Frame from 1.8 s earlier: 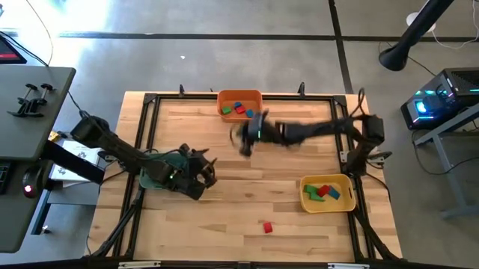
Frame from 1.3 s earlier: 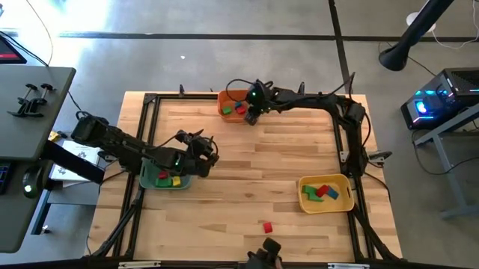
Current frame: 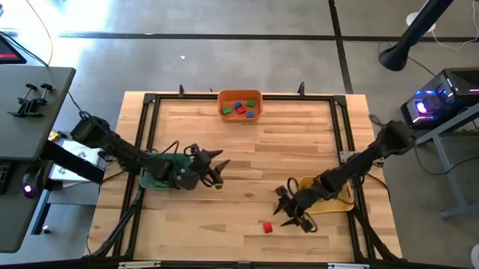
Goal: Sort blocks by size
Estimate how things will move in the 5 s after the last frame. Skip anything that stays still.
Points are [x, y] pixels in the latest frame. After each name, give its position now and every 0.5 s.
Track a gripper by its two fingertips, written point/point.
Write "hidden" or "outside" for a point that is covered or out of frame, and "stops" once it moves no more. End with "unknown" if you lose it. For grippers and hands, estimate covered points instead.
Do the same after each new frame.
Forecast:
small red cube: [268, 227] [258, 207] [248, 186] [246, 182] [246, 181] [244, 179] hidden hidden hidden [246, 106] [246, 106]
robot's left gripper: [223, 151]/[229, 159] [229, 157]/[234, 166] [230, 158]/[234, 167] [230, 161]/[234, 170] [230, 160]/[234, 169] [216, 157]/[222, 166] [206, 156]/[213, 165] [206, 158]/[212, 167] [204, 165]/[211, 174] [203, 169]/[209, 178] [207, 161]/[213, 170]
robot's right gripper: [281, 224]/[274, 214] [267, 228]/[260, 219] [249, 198]/[248, 187] [247, 194]/[241, 186] [248, 188]/[241, 180] [240, 175]/[240, 170] [245, 109]/[248, 105] [244, 99]/[251, 92] [239, 142]/[239, 130] [267, 183]/[265, 170] [298, 175]/[294, 162]

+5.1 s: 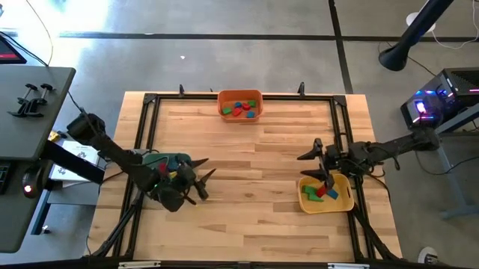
robot's left gripper: [208, 160]/[215, 169] [227, 157]/[231, 167] [228, 121]/[231, 130] [197, 127]/[199, 136] [192, 131]/[194, 139] [192, 134]/[194, 144] [188, 138]/[189, 147] stops
robot's right gripper: [299, 173]/[296, 160] [305, 170]/[302, 157] [304, 171]/[301, 159] [302, 171]/[301, 159] [309, 169]/[306, 156] [306, 168]/[303, 155] [303, 168]/[300, 155] [299, 171]/[297, 159] [306, 170]/[302, 157] [309, 177]/[303, 164] [302, 166]/[300, 154]

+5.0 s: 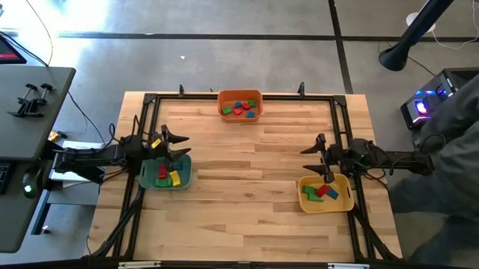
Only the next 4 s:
robot's left gripper: [189, 139]/[190, 148] [190, 140]/[191, 149] [188, 142]/[188, 151] [189, 151]/[188, 160] stops

